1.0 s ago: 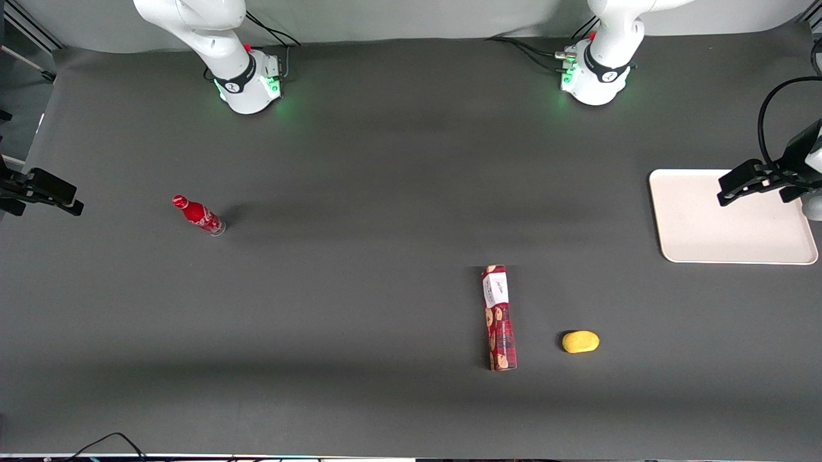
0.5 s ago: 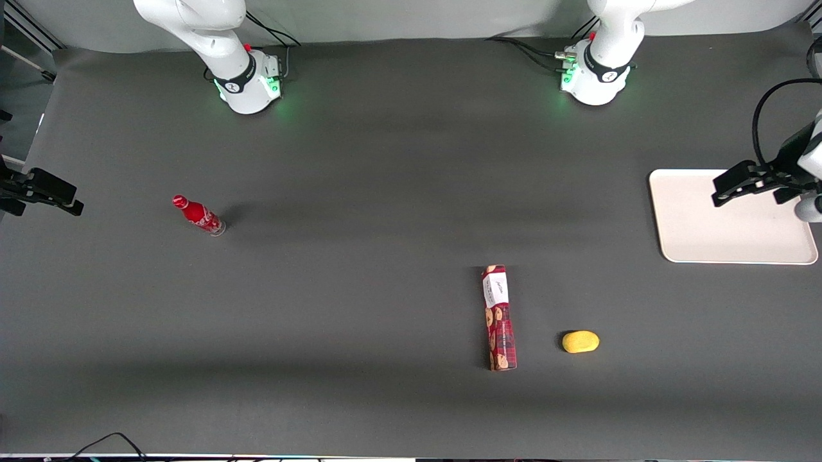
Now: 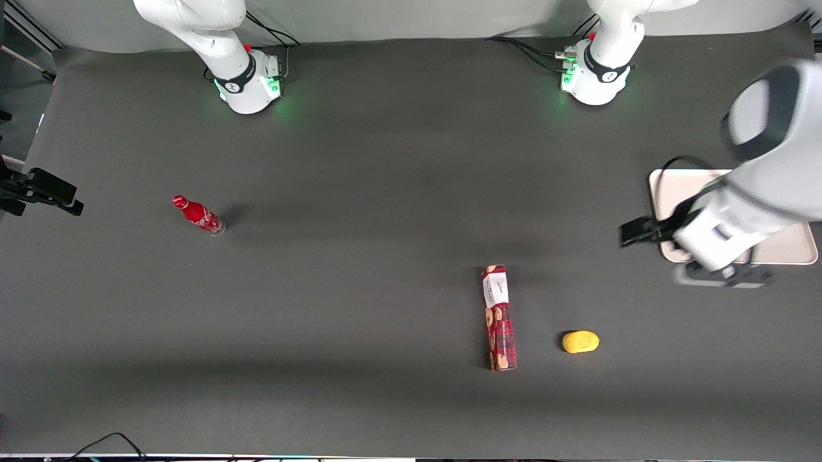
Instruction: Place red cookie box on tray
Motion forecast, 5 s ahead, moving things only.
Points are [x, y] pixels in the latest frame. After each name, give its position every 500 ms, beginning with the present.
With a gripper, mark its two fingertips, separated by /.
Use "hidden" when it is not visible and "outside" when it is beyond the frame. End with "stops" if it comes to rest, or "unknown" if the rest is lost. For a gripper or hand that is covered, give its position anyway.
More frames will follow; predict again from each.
red cookie box: [498, 318] [498, 318] [498, 318] [498, 318] [499, 319] [521, 313] [581, 295] [715, 241] hidden hidden hidden
gripper: [623, 243]/[670, 245] [541, 297]/[583, 297] [499, 317]/[537, 315] [485, 322]/[521, 320] [493, 325]/[509, 324] [501, 326]/[506, 326] [565, 310]/[570, 309] [703, 249]/[709, 249] outside outside outside

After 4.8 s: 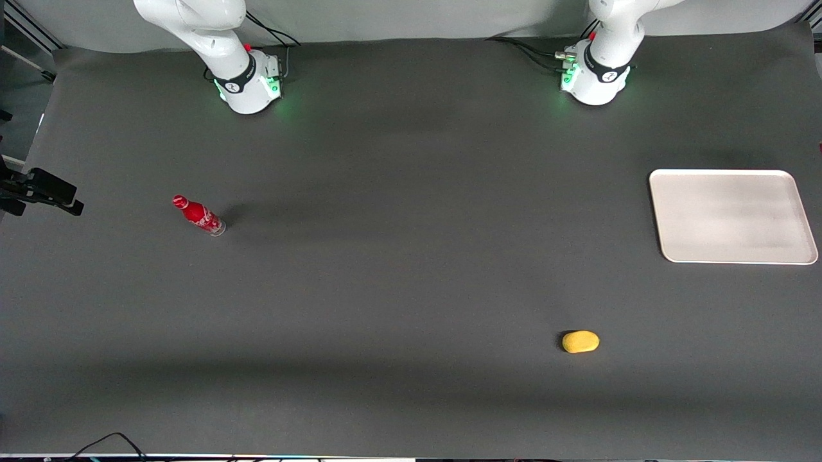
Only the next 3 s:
red cookie box: hidden [817, 205] [809, 210] [802, 213] stops
gripper: outside [815, 211]/[819, 212] [804, 218]/[808, 218] [800, 219]/[804, 219] [797, 222]/[821, 223] outside outside

